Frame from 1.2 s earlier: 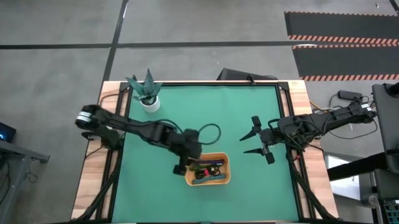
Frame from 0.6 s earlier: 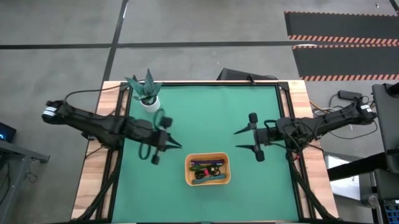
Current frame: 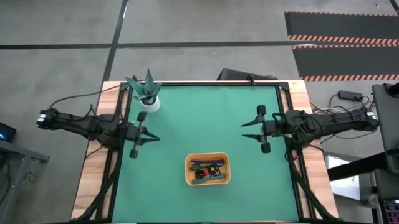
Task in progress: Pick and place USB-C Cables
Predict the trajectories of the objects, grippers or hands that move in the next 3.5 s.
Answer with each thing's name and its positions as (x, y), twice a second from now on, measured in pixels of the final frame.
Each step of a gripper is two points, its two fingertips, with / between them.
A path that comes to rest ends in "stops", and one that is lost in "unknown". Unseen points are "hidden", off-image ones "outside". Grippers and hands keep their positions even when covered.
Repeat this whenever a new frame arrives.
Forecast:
robot's left gripper: (159, 138)/(159, 138) (148, 135)/(148, 135) (149, 134)/(149, 134) (156, 138)/(156, 138) stops
robot's right gripper: (241, 134)/(240, 126) (250, 133)/(250, 128) (260, 128)/(260, 125) (253, 133)/(254, 132) stops

